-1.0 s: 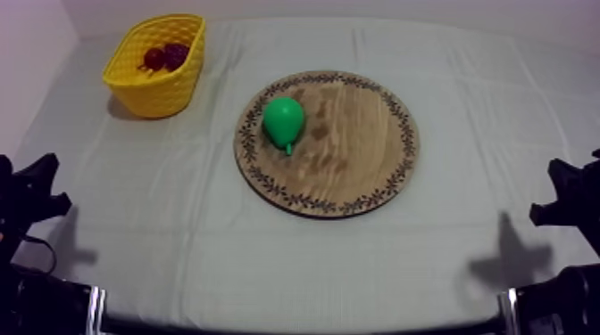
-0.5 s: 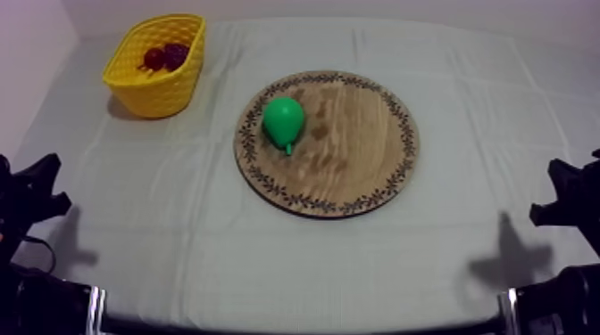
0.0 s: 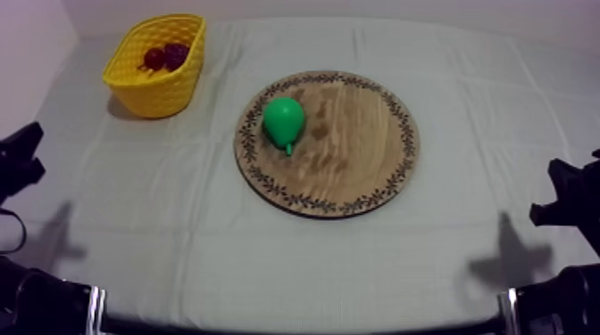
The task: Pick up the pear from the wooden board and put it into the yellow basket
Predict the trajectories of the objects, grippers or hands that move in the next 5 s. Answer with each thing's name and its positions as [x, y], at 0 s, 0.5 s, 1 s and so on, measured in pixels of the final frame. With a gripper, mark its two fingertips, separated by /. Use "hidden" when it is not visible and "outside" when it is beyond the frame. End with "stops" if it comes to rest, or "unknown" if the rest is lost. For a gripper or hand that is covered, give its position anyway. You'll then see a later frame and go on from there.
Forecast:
robot's left gripper: [42, 132]/[42, 132] [36, 57]/[37, 57] outside outside [228, 19]/[228, 19] [235, 35]/[261, 37] [212, 44]/[282, 55] [216, 54]/[287, 62] [235, 98]/[300, 105] [249, 113]/[304, 117] [254, 116]/[305, 120]

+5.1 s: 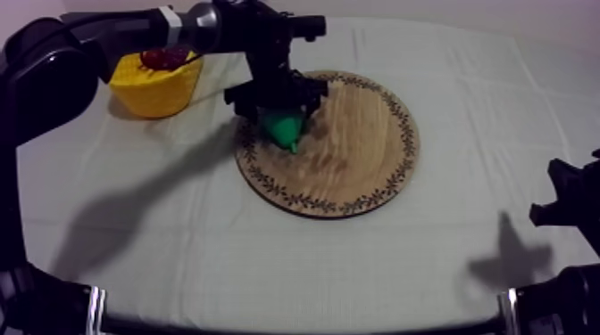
green toy pear: [282, 123] [269, 110] [255, 97] [203, 70] [151, 27] [150, 6] [157, 35] [159, 47] [164, 78] stops
robot's left gripper: [255, 116]/[306, 121] [264, 114]/[302, 119] [244, 89]/[283, 94] [174, 69]/[215, 74] [129, 21]/[168, 22] [139, 5]/[175, 4] [151, 32]/[182, 33] [148, 36]/[181, 36] [124, 29]/[172, 25] outside outside

